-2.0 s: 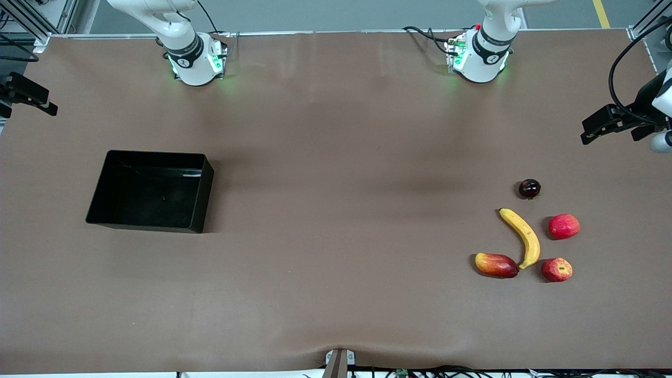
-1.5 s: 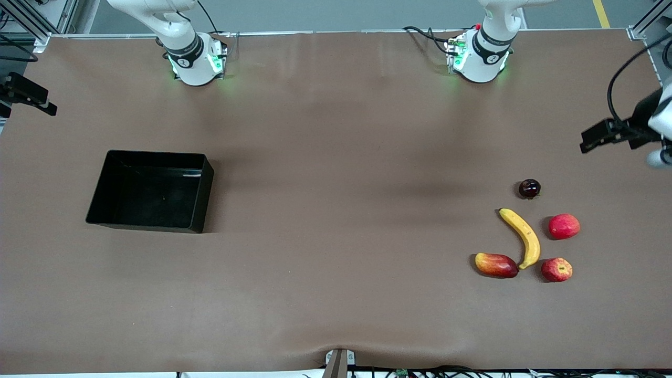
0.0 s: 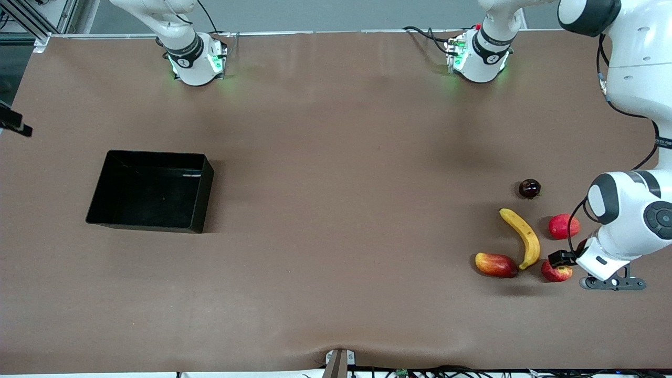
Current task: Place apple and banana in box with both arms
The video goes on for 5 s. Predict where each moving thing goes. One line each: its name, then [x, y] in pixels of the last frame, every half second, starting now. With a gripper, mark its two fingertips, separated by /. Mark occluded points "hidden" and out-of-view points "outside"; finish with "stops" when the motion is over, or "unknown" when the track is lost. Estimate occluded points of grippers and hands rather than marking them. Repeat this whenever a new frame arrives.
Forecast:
black box: [151, 191] [151, 191] [151, 191] [151, 191] [152, 189] [154, 184] [197, 184] [252, 184] [318, 196] [367, 202] [385, 207]
red-yellow apple: [556, 270] [556, 270] [556, 270] [556, 269] [562, 265] [575, 256] [557, 234] [549, 219] [544, 217] [524, 213] [481, 204]
robot's left gripper: [554, 266]/[587, 266] [547, 269]/[579, 269] [547, 271]/[578, 271] [543, 269]/[572, 269] [547, 270]/[571, 272] [562, 253]/[589, 258] [542, 227]/[570, 229] [535, 215]/[563, 217] [529, 214]/[557, 214] [512, 212]/[540, 211] [470, 203]/[496, 199]
robot's right gripper: outside/[30, 133] [27, 166]/[62, 164] [45, 192]/[76, 191] [75, 195]/[100, 193] [95, 190]/[99, 189] [96, 190]/[98, 190] [128, 194]/[129, 194] [195, 197]/[196, 196] [264, 199]/[266, 199] [320, 196]/[321, 196] [331, 200]/[338, 201]

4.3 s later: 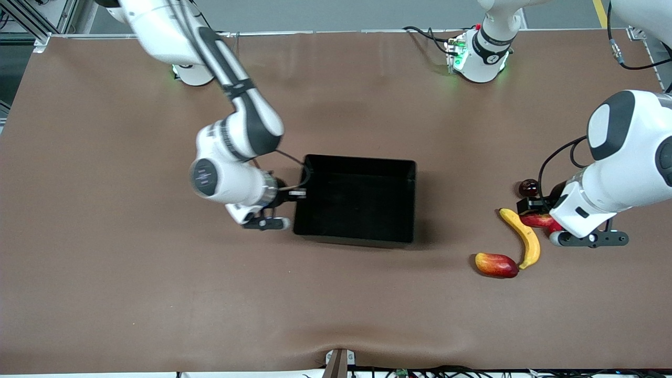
black box: [356, 200] [385, 207] stops
red-yellow apple: [536, 216] [504, 209] [443, 195] hidden hidden [402, 192] stops
yellow banana: [524, 236] [524, 236] [524, 236] [524, 236] [524, 236] [524, 236] [524, 236] [524, 236] [524, 235] [515, 231] [488, 222]
robot's left gripper: [521, 213]/[549, 213] [489, 207]/[516, 205] [430, 196]/[455, 190] [399, 198]/[421, 193] [393, 198]/[413, 194] [390, 200]/[414, 195] [427, 219]/[459, 212] [502, 230]/[535, 225] [519, 235]/[548, 231] [524, 234]/[534, 233] [538, 232]/[549, 231]
robot's right gripper: [299, 198]/[301, 198] [333, 198]/[334, 198] [318, 203]/[338, 207] [243, 215]/[273, 224] [150, 201]/[184, 208] [68, 162]/[109, 169] [36, 130]/[78, 138] [20, 126]/[61, 133] [16, 131]/[57, 135] [16, 129]/[58, 133] [21, 136]/[63, 138]

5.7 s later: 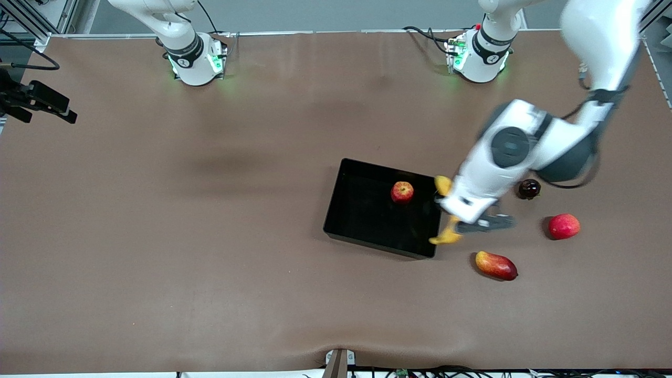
yellow banana: [449, 210] [381, 202] [368, 205] stops
robot's left gripper: [449, 211]/[461, 210] [382, 203]/[394, 202] [368, 206]/[378, 206] [364, 203]/[374, 202] [363, 204]/[377, 202] [398, 223]/[430, 216] [528, 212]/[567, 201] [569, 182]/[614, 172] [585, 149]/[636, 141] [586, 145]/[635, 137] [582, 138]/[631, 129]

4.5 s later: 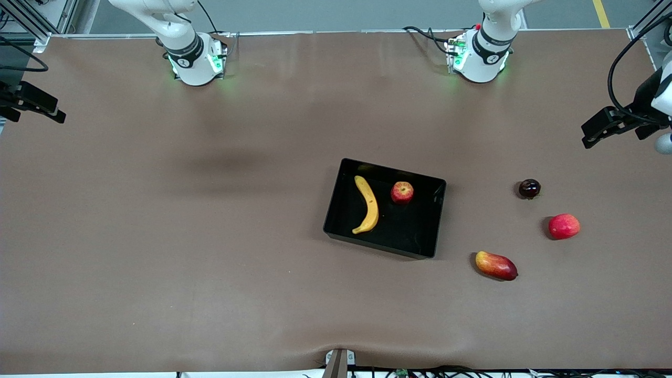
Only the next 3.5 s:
robot's left gripper: [586, 145]/[635, 137] [582, 137]/[631, 128] [584, 124]/[631, 116] [581, 128]/[627, 120] stops

